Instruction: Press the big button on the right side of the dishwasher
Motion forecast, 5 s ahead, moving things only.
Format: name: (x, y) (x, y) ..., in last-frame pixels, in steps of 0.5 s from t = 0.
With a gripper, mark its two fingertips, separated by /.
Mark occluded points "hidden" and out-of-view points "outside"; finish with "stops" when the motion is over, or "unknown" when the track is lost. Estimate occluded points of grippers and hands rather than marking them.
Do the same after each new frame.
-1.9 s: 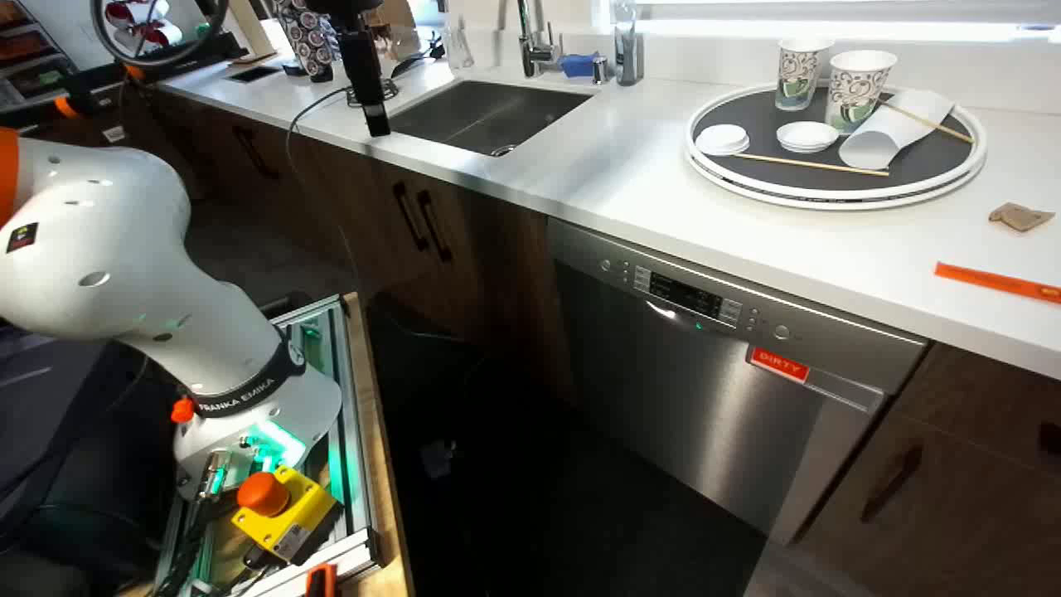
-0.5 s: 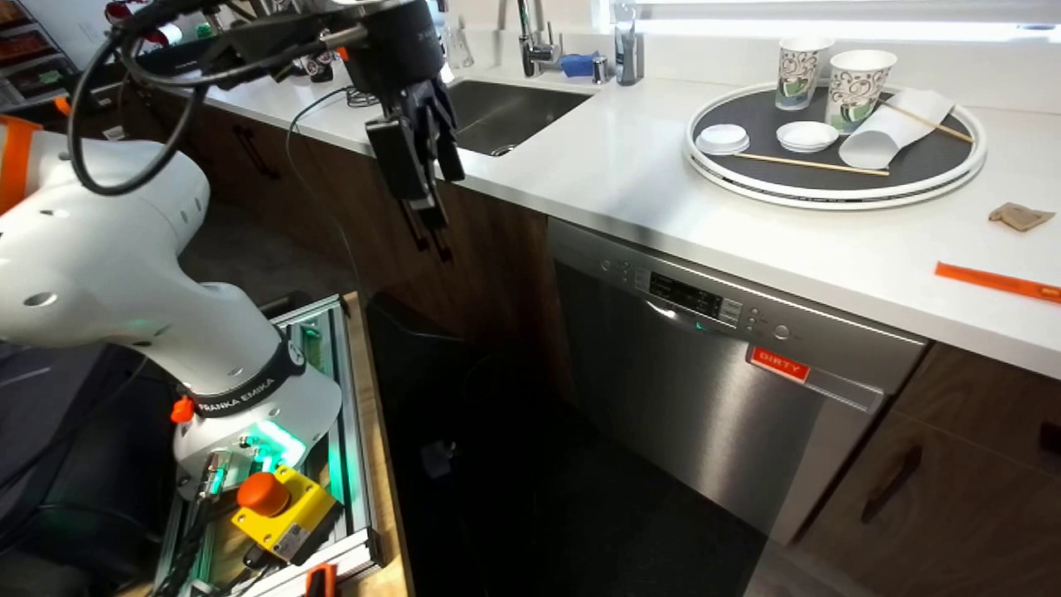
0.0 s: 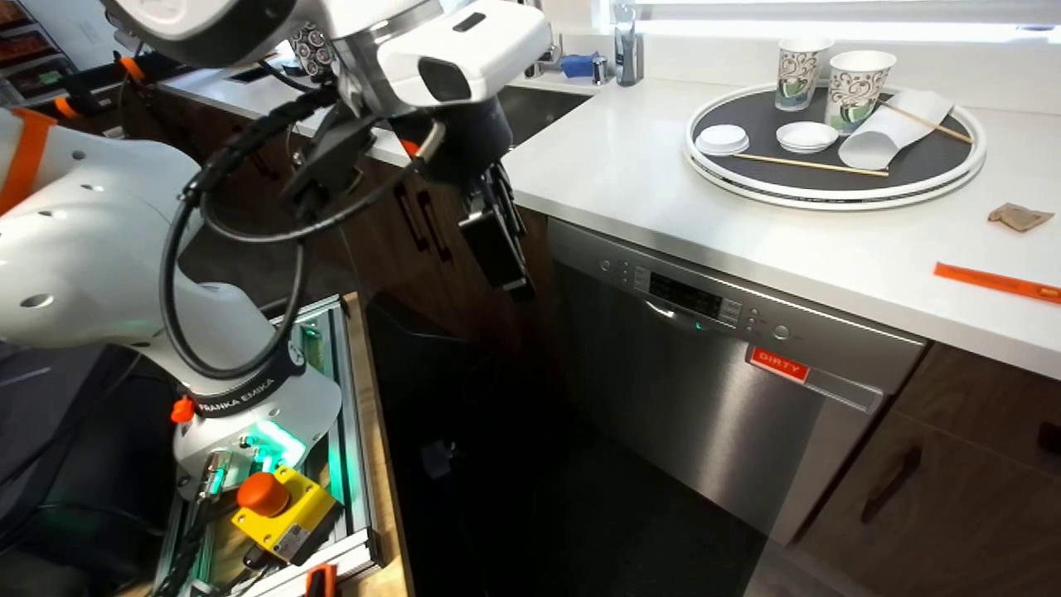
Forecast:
gripper: (528, 298)/(518, 241) (542, 313)/(530, 254) (544, 314)/(531, 255) (614, 348)/(575, 293) (671, 355)/(614, 313) (695, 347)/(634, 309) (696, 346)/(635, 308) (719, 361)/(659, 324) (736, 364)/(684, 334) (742, 368)/(725, 359) (746, 346)/(746, 346)

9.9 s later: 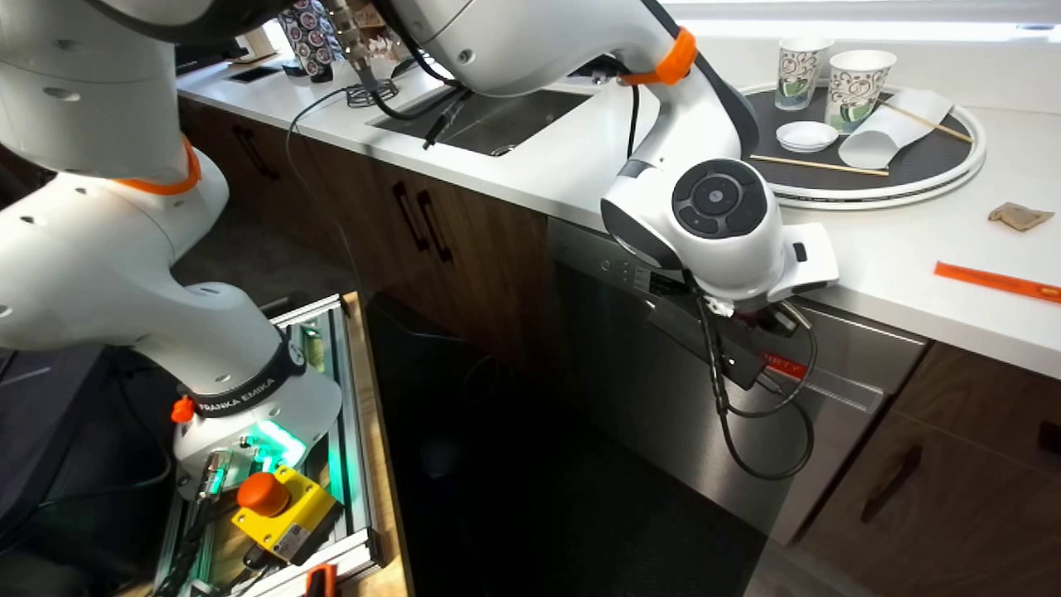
gripper: (753, 322)/(753, 321) (753, 322)/(752, 321) (752, 322)/(752, 322) (743, 328)/(743, 328) (730, 346)/(729, 346) (723, 349)/(693, 334) (716, 347)/(658, 319) (707, 341)/(648, 313) (700, 326)/(642, 296) (686, 310)/(630, 279) (675, 298)/(620, 268)

